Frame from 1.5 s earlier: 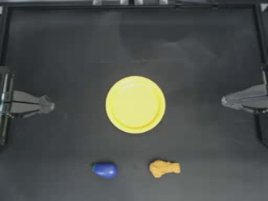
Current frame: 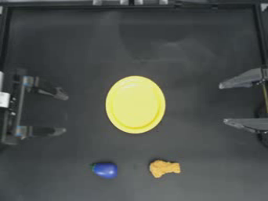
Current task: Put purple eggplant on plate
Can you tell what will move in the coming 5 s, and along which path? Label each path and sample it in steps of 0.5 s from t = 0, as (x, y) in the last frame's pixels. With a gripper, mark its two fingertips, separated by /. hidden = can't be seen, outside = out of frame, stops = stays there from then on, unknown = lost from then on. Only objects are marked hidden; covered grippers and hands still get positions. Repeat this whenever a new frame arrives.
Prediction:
robot's left gripper: (69, 96)/(63, 131) (89, 115)/(82, 148) (101, 135)/(95, 167) (110, 149)/(104, 180) (116, 162)/(109, 194) (118, 164)/(112, 194) (120, 164)/(115, 194) (119, 168)/(114, 191) (127, 143)/(123, 167) (134, 105)/(131, 128) (144, 93)/(141, 114)

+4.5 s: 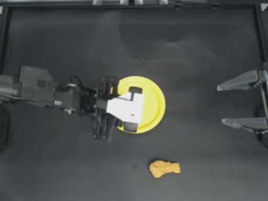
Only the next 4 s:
robot's left gripper: (134, 106)/(131, 129) (144, 93)/(141, 114) (147, 96)/(144, 116) (147, 96)/(144, 119) (147, 95)/(143, 121) (149, 85)/(147, 112) (145, 86)/(142, 116) (133, 91)/(130, 122) (116, 94)/(113, 127)

